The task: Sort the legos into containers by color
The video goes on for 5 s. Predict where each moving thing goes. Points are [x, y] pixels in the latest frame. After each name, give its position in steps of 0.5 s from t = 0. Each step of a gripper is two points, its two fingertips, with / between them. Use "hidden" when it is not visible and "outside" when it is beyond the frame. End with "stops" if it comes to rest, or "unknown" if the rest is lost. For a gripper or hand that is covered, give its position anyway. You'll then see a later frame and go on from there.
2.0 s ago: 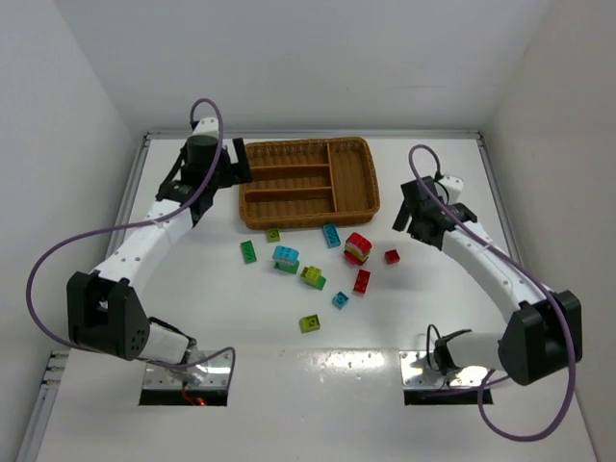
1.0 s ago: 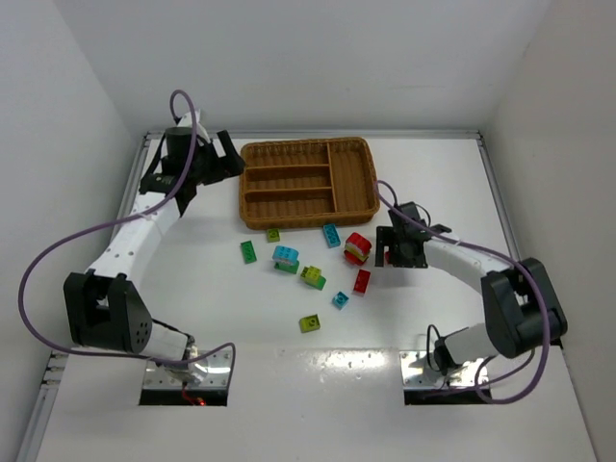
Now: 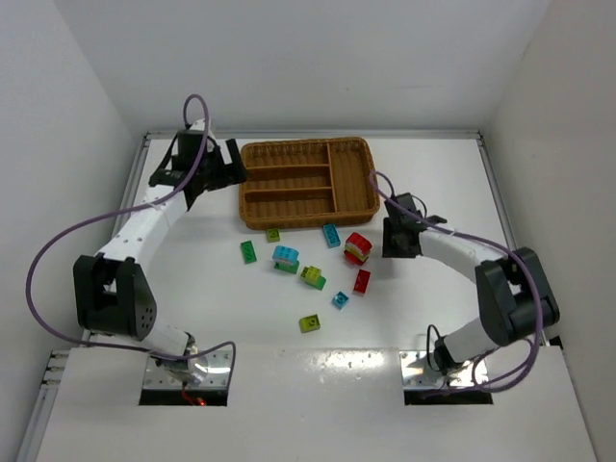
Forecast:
brown wicker divided tray: [309, 183] [309, 183] [309, 183] [309, 183] [309, 182] [306, 172] stops
green rectangular brick: [248, 251] [248, 251] [248, 251] [248, 251] [247, 243] [256, 185] [269, 158] [281, 144] [293, 135] [310, 143] [310, 143]
robot's left gripper: [215, 181]/[246, 174] [224, 195]/[256, 189] [222, 231]/[250, 225] [233, 258]/[256, 252] [241, 243]/[250, 241] [251, 168]/[261, 165] [263, 165]/[272, 162] [277, 142]/[285, 139] [280, 134]/[296, 124] [278, 140]/[296, 131] [281, 214]/[302, 210]
robot's right gripper: [387, 254]/[397, 254] [366, 181]/[376, 182] [344, 172]/[371, 175] [367, 206]/[397, 210] [372, 218]/[402, 221] [376, 236]/[406, 240] [379, 237]/[410, 242] [381, 236]/[413, 242] [382, 238]/[414, 244] [382, 238]/[414, 244] [376, 242]/[407, 247]

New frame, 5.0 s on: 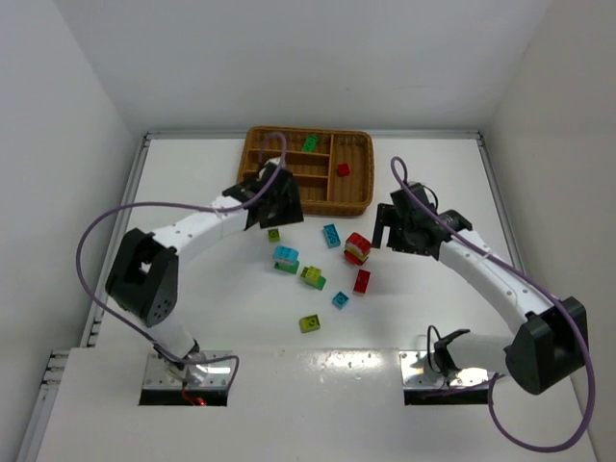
rounded light blue brick: [285, 255] [288, 254] [290, 257] [286, 263] [286, 240] [295, 219] [304, 219] [306, 220] [305, 220] [293, 206] [278, 164]
small green brick: [286, 262] [289, 261] [291, 263] [289, 269] [292, 245] [307, 222] [318, 224] [319, 225] [319, 226] [334, 221] [377, 222]
chunky green brick: [287, 265] [289, 264] [292, 266] [290, 271] [296, 247] [313, 224] [325, 228] [326, 231] [325, 232] [339, 226] [381, 229]
flat green plate brick: [287, 268] [289, 267] [293, 269] [291, 274] [298, 248] [318, 224] [331, 229] [331, 234] [330, 235] [344, 230] [384, 234]
robot's left gripper: [279, 221]/[301, 218] [272, 256]/[296, 244] [280, 259]/[297, 251] [277, 262]/[290, 258] [283, 237]/[296, 235] [293, 208]/[301, 209] [308, 207]/[311, 210] [309, 210]/[310, 213] [309, 210]/[310, 213] [298, 200]/[300, 202] [273, 156]/[282, 153]
robot's right gripper: [376, 243]/[407, 248] [370, 245]/[402, 249] [371, 249]/[403, 253] [371, 248]/[403, 252] [361, 247]/[392, 249] [332, 232]/[350, 230] [326, 231]/[338, 229] [321, 225]/[325, 224] [318, 229]/[320, 229] [334, 223]/[338, 224] [380, 224]/[390, 228]

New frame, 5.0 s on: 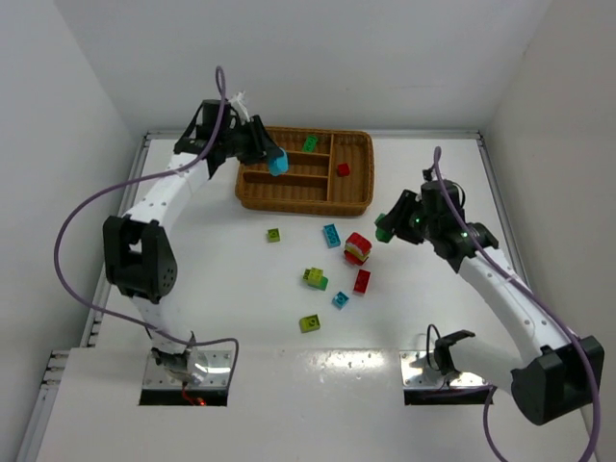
rounded light blue brick: [277, 162] [283, 161] [293, 165] [295, 168] [295, 168] [295, 168] [295, 168] [295, 168] hidden [295, 168] [295, 168]
small green brick: [379, 222] [402, 228] [400, 226] [348, 228] [336, 232] [333, 234] [333, 237] [332, 232] [325, 207] [293, 169] [278, 142]
chunky green brick: [383, 229] [405, 235] [403, 232] [355, 234] [344, 239] [342, 242] [338, 247] [342, 248] [357, 249] [389, 237] [391, 237]
flat green plate brick: [386, 235] [407, 239] [405, 238] [359, 239] [349, 244] [346, 247] [342, 251] [345, 252] [361, 252] [391, 240] [393, 240]
robot's left gripper: [273, 156]/[282, 153] [278, 156]/[287, 152] [281, 165]/[298, 156] [303, 189]/[318, 190] [326, 229]/[328, 235] [336, 240]/[330, 248] [338, 241]/[335, 246] [336, 239]/[333, 243] [328, 221]/[330, 224] [289, 167]/[299, 165] [271, 145]/[280, 141]
robot's right gripper: [380, 224]/[390, 228] [403, 227]/[414, 232] [405, 225]/[416, 230] [353, 230]/[361, 231] [339, 237]/[343, 236] [338, 239]/[342, 238] [332, 244]/[336, 243] [336, 247]/[339, 245] [347, 247]/[353, 247] [388, 227]/[398, 230] [388, 229]/[398, 231]

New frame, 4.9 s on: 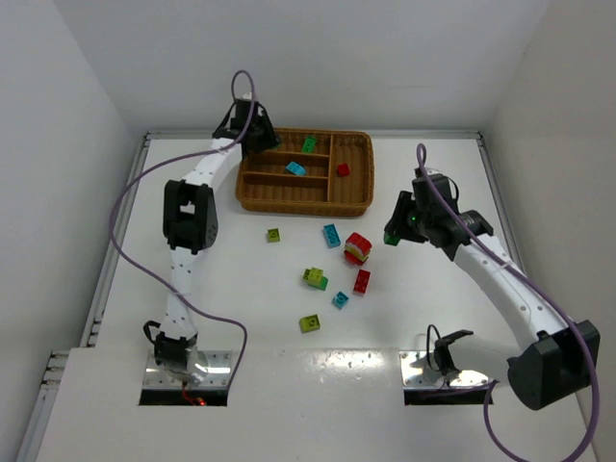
chunky green brick: [392, 236] [388, 240] [368, 242] [348, 242] [342, 244] [342, 240] [340, 240] [339, 243] [340, 244] [341, 236] [340, 230]
flat green plate brick: [394, 240] [390, 243] [371, 244] [352, 244] [346, 246] [346, 242] [344, 241] [344, 244] [344, 244] [345, 236] [344, 230]
robot's left gripper: [271, 145]/[280, 141] [277, 143]/[288, 136] [288, 152]/[305, 142] [323, 214]/[330, 215] [332, 238]/[330, 246] [338, 239]/[336, 246] [343, 228]/[340, 237] [343, 232]/[341, 238] [344, 235]/[341, 243] [344, 236]/[342, 241] [341, 232]/[339, 236]
robot's right gripper: [388, 228]/[399, 231] [384, 233]/[394, 235] [359, 233]/[367, 234] [342, 232]/[347, 231] [336, 237]/[339, 236] [336, 232]/[339, 231] [334, 232]/[338, 232] [334, 235]/[338, 234] [334, 234]/[338, 234] [335, 225]/[338, 225] [334, 220]/[344, 219]

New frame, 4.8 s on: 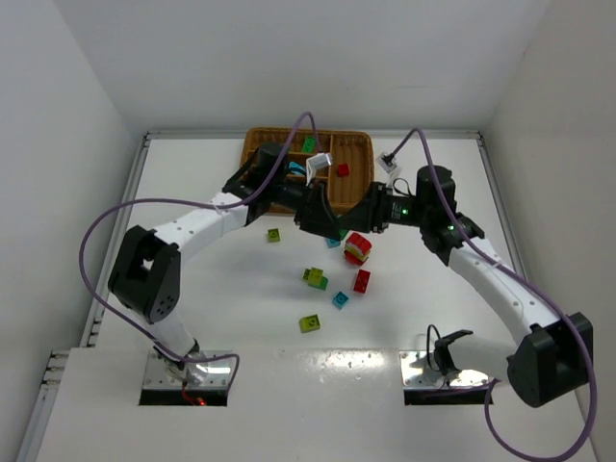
chunky green brick: [341, 232] [338, 226] [336, 223] [334, 217] [333, 214] [333, 214] [331, 207] [317, 175] hidden hidden hidden
flat green plate brick: [345, 232] [342, 226] [342, 223] [344, 213] [345, 210] [344, 212] [346, 219] [357, 224] [374, 228] [383, 231] [386, 232]
robot's left gripper: [342, 232]/[341, 237] [336, 227]/[335, 229] [335, 226]/[334, 228] [333, 223]/[332, 226] [330, 218]/[330, 221] [330, 219]/[329, 221] [330, 215]/[330, 218] [315, 192]/[318, 192] [284, 158]/[295, 158] [282, 166]/[293, 167] [278, 141]/[288, 140]
robot's right gripper: [335, 222]/[339, 221] [335, 216]/[349, 215] [338, 211]/[343, 210] [339, 210]/[346, 211] [340, 213]/[346, 213] [339, 210]/[342, 211] [345, 212]/[348, 213] [359, 217]/[363, 219] [381, 216]/[389, 218] [386, 223]/[394, 226] [387, 224]/[395, 227]

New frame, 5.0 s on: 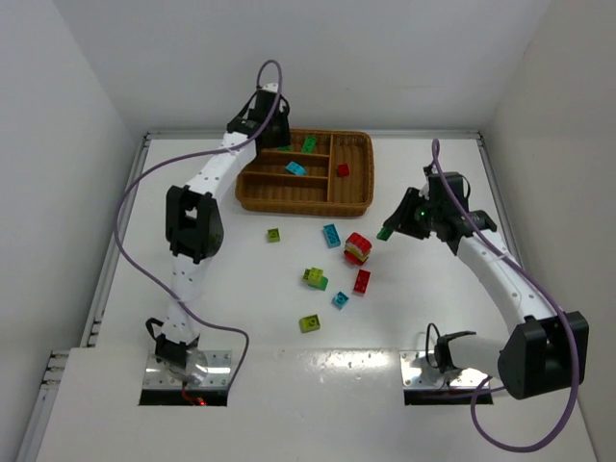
flat green plate brick: [386, 232] [386, 234] [381, 227] [339, 169] [315, 140] [320, 148] stops
red and lime brick stack: [357, 248] [357, 248] [357, 248] [357, 248] [357, 248] [357, 248] [357, 248] [357, 248] [356, 249] [355, 247] [343, 226]
robot's left gripper: [278, 141]/[288, 140] [276, 147]/[295, 145] [271, 135]/[297, 131] [223, 154]/[251, 142] [227, 205]/[255, 194] [232, 207]/[260, 197] [254, 216]/[281, 212] [243, 222]/[269, 218] [248, 224]/[274, 219] [249, 224]/[275, 220] [279, 220]/[299, 220]
robot's right gripper: [387, 224]/[395, 227] [388, 226]/[396, 229] [381, 218]/[389, 221] [328, 144]/[336, 146] [317, 132]/[324, 133] [311, 130]/[331, 135] [341, 151]/[368, 154] [354, 246]/[385, 235] [353, 254]/[370, 246] [354, 244]/[362, 240] [353, 219]/[361, 216]

